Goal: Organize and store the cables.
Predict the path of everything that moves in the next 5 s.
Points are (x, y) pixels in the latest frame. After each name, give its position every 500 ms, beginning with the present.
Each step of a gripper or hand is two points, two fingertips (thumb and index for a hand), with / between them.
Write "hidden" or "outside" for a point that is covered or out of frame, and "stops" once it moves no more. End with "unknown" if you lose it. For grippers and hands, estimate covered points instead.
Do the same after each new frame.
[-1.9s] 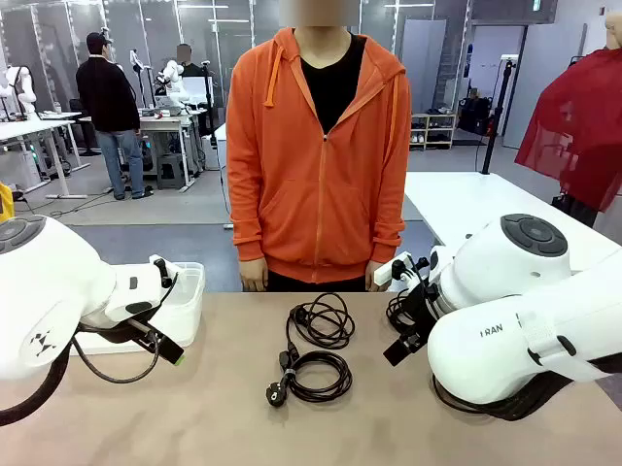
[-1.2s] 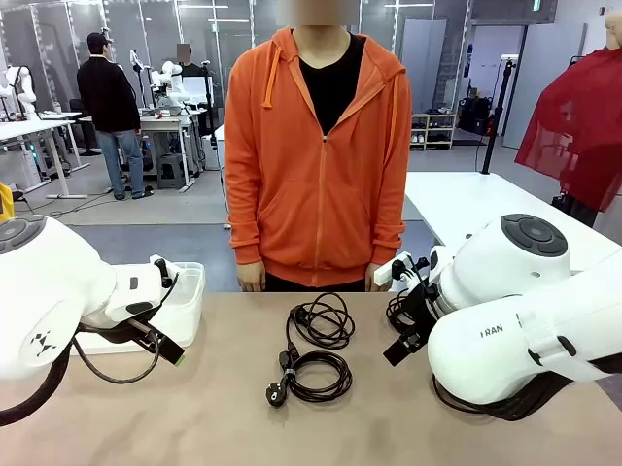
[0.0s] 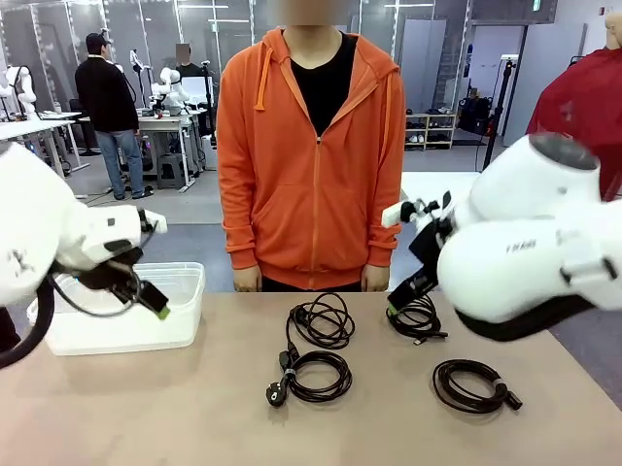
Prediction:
black power cable: (320, 323) (320, 323) (320, 323) (320, 323) (320, 323) (320, 323) (313, 317) (308, 296) (321, 229) (322, 195) (320, 186)
hand on the left: (260, 288)/(255, 296) (256, 289)/(250, 297) (254, 289)/(248, 297) (255, 289)/(249, 296) (268, 286)/(263, 294) (317, 265)/(321, 278) (327, 285)/(324, 300) (324, 274)/(319, 285) (319, 204)/(315, 217) (315, 164)/(317, 179) (312, 153)/(315, 170)
hand on the right: (363, 288)/(369, 295) (359, 288)/(365, 295) (357, 287)/(363, 295) (358, 287)/(364, 294) (361, 287)/(367, 293) (366, 281)/(371, 287) (374, 276)/(377, 283) (376, 277)/(377, 286) (369, 225)/(366, 241) (353, 202)/(342, 228) (335, 201)/(312, 215)
robot's left gripper: (163, 313)/(130, 298) (136, 237)/(103, 227) (80, 202)/(52, 193) (73, 218)/(54, 202) (66, 216)/(48, 200) (67, 216)/(49, 200) (67, 216)/(49, 200) (67, 216)/(49, 200) (67, 216)/(49, 200) (69, 217)/(50, 201) (170, 246)/(151, 227)
robot's right gripper: (429, 283)/(394, 305) (478, 235)/(445, 254) (559, 210)/(528, 220) (595, 203)/(569, 208) stops

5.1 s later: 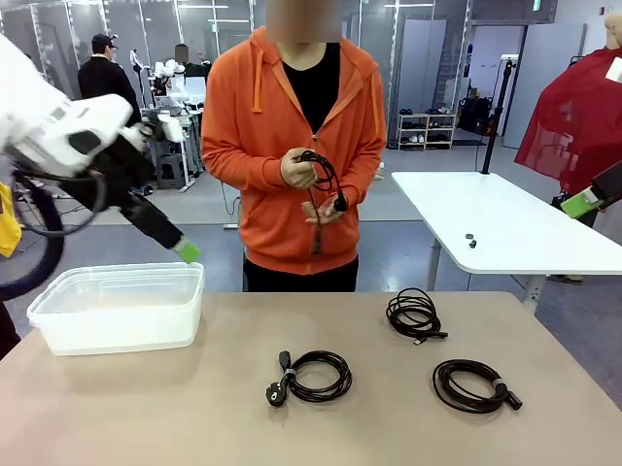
black power cable: (320, 184) (329, 179) (334, 174) (355, 153) (374, 153) (374, 158) (369, 175) stops
hand on the left: (311, 151)/(314, 169) (310, 165)/(312, 178) (319, 165)/(319, 179) (340, 151)/(345, 167) (364, 146)/(370, 164) (363, 158)/(370, 173) (360, 169)/(364, 185) (361, 172)/(366, 186) (362, 175)/(368, 188) (365, 173)/(371, 186) (370, 169)/(375, 181)
hand on the right: (331, 201)/(306, 212) (338, 176)/(326, 182) (348, 164)/(330, 177) (365, 146)/(351, 159) (382, 146)/(371, 158) (384, 149)/(372, 163) (368, 156)/(368, 176) (362, 157)/(365, 176) (356, 159)/(363, 176) (354, 158)/(365, 175) (355, 156)/(370, 174)
robot's left gripper: (187, 252)/(168, 234) (244, 313)/(217, 289) (250, 370)/(211, 344) (254, 374)/(214, 350) (255, 377)/(212, 355) (281, 390)/(227, 387) (301, 380)/(250, 384) (305, 369)/(259, 371) (308, 375)/(264, 376) (294, 376)/(285, 376) (296, 373)/(281, 373)

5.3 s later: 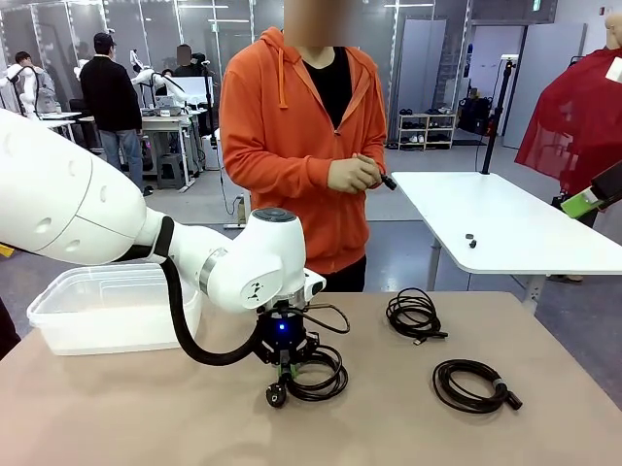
black power cable with grey strap: (308, 376) (288, 330) (273, 313) (262, 310) (236, 299) (181, 272) (135, 273) (100, 282) (100, 289) (97, 300) (95, 310)
black power cable: (367, 176) (363, 178) (377, 181) (380, 181) (381, 181) (392, 181) (403, 183) (415, 183) (425, 182) (423, 187) (419, 186)
hand on the left: (372, 167)/(377, 179) (366, 177)/(382, 201) (375, 177)/(381, 196) (380, 177)/(380, 192) (383, 177)/(387, 190) (398, 177)/(401, 186) (409, 181)/(410, 190) (420, 183)/(420, 192) (431, 184)/(434, 194) (441, 183)/(444, 194) (447, 179)/(450, 190)
hand on the right: (356, 155)/(373, 173) (346, 154)/(367, 173) (362, 158)/(377, 175) (377, 167)/(379, 181) (386, 172)/(382, 184) (391, 172)/(389, 184) (403, 173)/(402, 187) (416, 173)/(416, 188) (440, 169)/(428, 184) (442, 170)/(436, 183) (438, 172)/(435, 180)
robot's left gripper: (293, 372)/(284, 373) (275, 329)/(265, 329) (261, 304)/(251, 303) (261, 305)/(251, 305) (232, 292)/(224, 290) (179, 260)/(171, 259) (125, 264)/(117, 263) (93, 276)/(84, 276) (93, 287)/(84, 287) (92, 304)/(83, 304) (95, 305)/(74, 307)

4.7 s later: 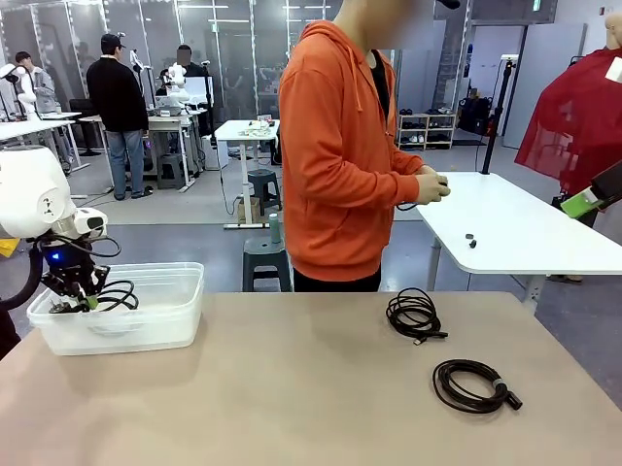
black power cable with grey strap: (95, 305) (95, 314) (94, 321) stops
black power cable: (420, 189) (419, 184) (418, 180) hidden hidden (438, 174) (430, 163) (419, 150) (421, 148) (426, 148) (431, 148)
hand on the left: (446, 180)/(449, 191) (448, 179)/(451, 189) (450, 179)/(452, 187) (453, 181)/(455, 188) (453, 177)/(453, 187) (451, 170)/(449, 184) (443, 162)/(443, 175) (433, 152)/(438, 165) (440, 150)/(442, 164) (451, 150)/(448, 164) (461, 150)/(455, 165)
hand on the right: (435, 172)/(438, 183) (440, 172)/(432, 178) (441, 171)/(428, 175) (432, 167)/(431, 175) (430, 164)/(429, 172) (432, 162)/(423, 167) (430, 148)/(417, 155) (427, 131)/(412, 142) (432, 131)/(418, 141) (439, 137)/(427, 145) (446, 142)/(436, 148)
robot's left gripper: (93, 307)/(81, 308) (97, 302)/(70, 304) (102, 289)/(61, 293) (102, 288)/(60, 293) (103, 289)/(60, 293) (103, 288)/(60, 293) (119, 250)/(81, 254) (110, 195)/(81, 199) (65, 186)/(38, 191) (29, 210)/(8, 212) (15, 238)/(6, 237)

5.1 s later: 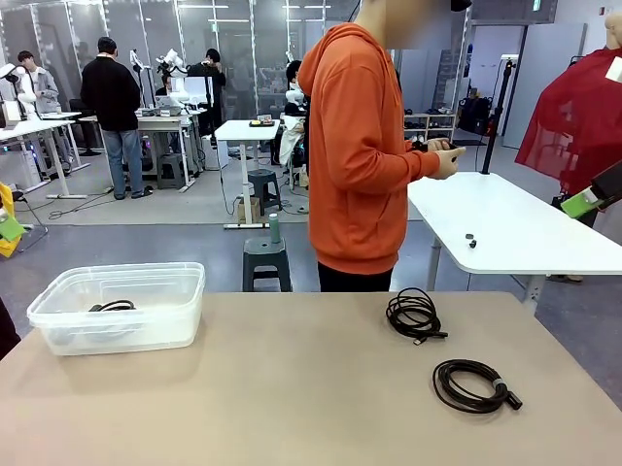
black power cable: (431, 149) hidden hidden hidden hidden (433, 154) (430, 158) (433, 173) (437, 183) stops
hand on the left: (464, 149)/(456, 165) (457, 153)/(454, 167) (451, 157)/(452, 168) (459, 149)/(454, 165) (464, 157)/(452, 165) (463, 158)/(454, 165) (462, 160)/(459, 169) (468, 201)/(474, 207) (471, 222)/(476, 224) (463, 182)/(465, 189) (457, 174)/(458, 183)
hand on the right: (447, 143)/(437, 149) (439, 146)/(436, 153) (431, 150)/(434, 158) (433, 151)/(436, 160) (436, 150)/(438, 158) (441, 147)/(434, 154) (442, 152)/(437, 160) (439, 166)/(433, 173) (436, 173)/(432, 181) (440, 173)/(436, 179) (439, 166)/(439, 174)
robot's left gripper: (15, 238)/(6, 237) (33, 224)/(26, 219) (31, 206)/(27, 187) (22, 246)/(29, 219) stops

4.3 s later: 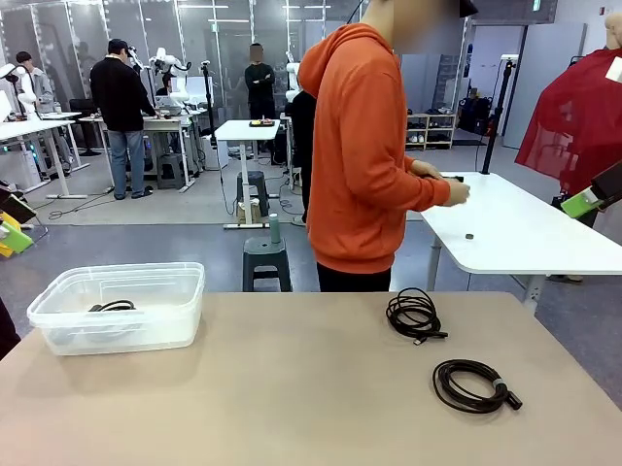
hand on the left: (466, 185)/(467, 192) (459, 177)/(461, 185) (453, 168)/(455, 178) (453, 167)/(456, 175) (452, 161)/(457, 174) (456, 169)/(461, 181) (459, 169)/(464, 181) (461, 168)/(465, 179) (460, 164)/(464, 176) stops
hand on the right: (440, 176)/(434, 181) (439, 169)/(438, 176) (438, 162)/(441, 172) (439, 160)/(444, 171) (438, 157)/(443, 168) (440, 159)/(446, 169) (445, 159)/(442, 167) (449, 158)/(437, 164) (452, 154)/(434, 158) (448, 152)/(441, 160) (445, 153)/(443, 164)

